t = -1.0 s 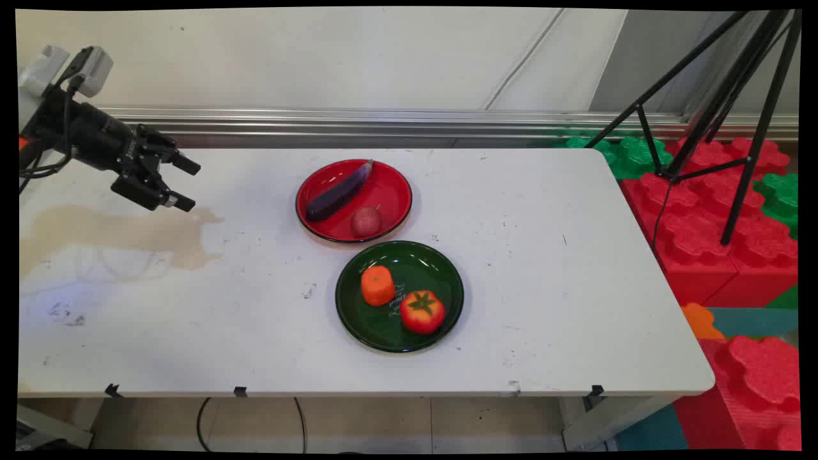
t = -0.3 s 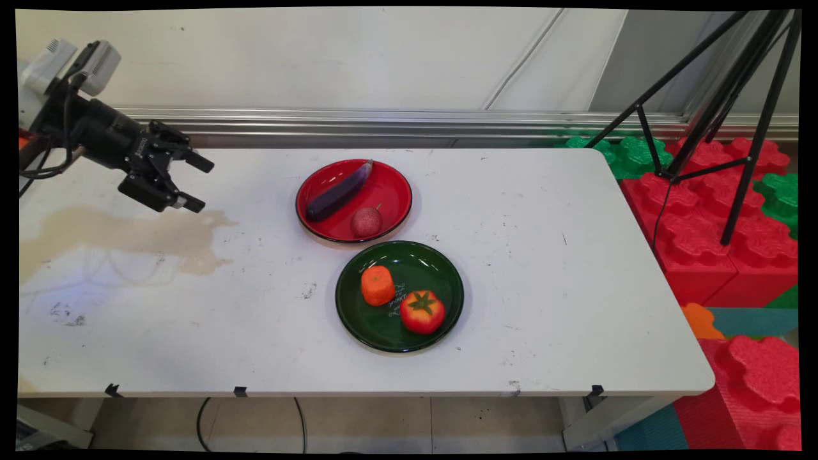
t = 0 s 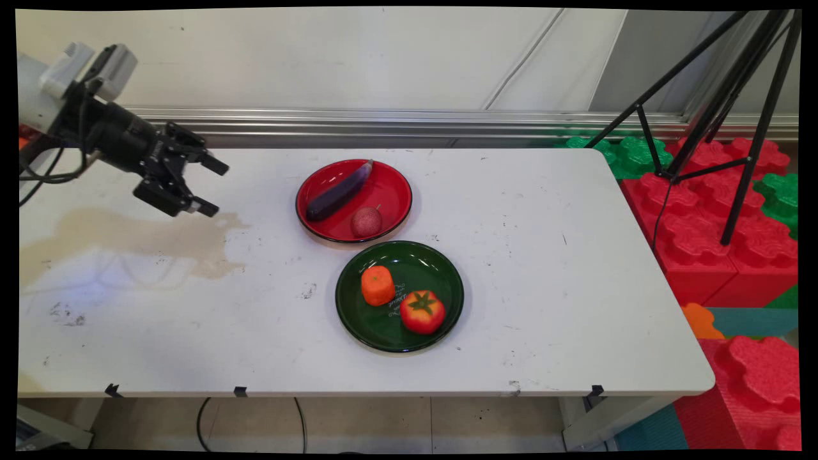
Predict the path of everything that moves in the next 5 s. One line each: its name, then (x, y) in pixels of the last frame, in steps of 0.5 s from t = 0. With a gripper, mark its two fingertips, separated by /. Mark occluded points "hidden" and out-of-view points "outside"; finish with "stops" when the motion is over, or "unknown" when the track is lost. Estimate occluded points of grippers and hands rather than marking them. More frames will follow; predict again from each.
orange carrot piece: (377, 285) (377, 285) (377, 285) (377, 285) (377, 285) (377, 285) (377, 285) (378, 285) (380, 285) (376, 278) (363, 266)
black robot gripper: (216, 212)/(226, 170) (257, 230)/(270, 186) (295, 257)/(312, 212) (321, 273)/(335, 227) (346, 290)/(358, 243) (357, 295)/(368, 249) (368, 301)/(378, 255) (378, 302)/(386, 262) (383, 298)/(389, 264) (379, 291)/(386, 257) (365, 279)/(373, 246)

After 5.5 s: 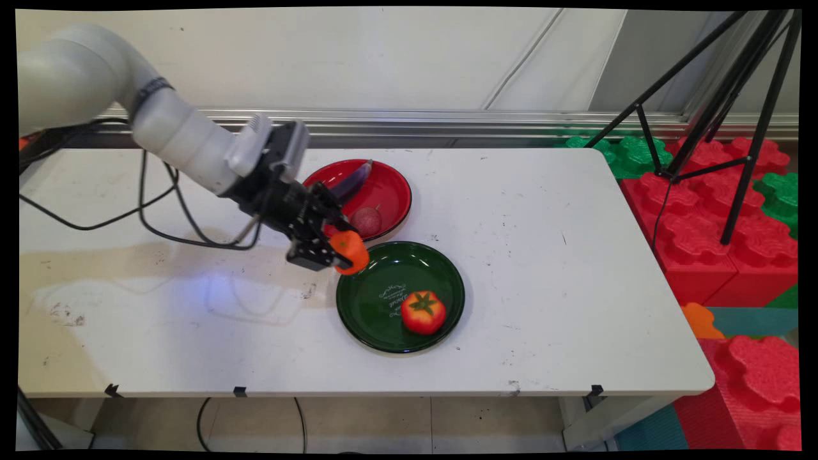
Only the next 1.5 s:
orange carrot piece: (349, 253) (317, 256) (284, 260) (254, 263)
black robot gripper: (350, 266)/(359, 235) (317, 269)/(327, 239) (284, 273)/(295, 242) (253, 276)/(265, 245)

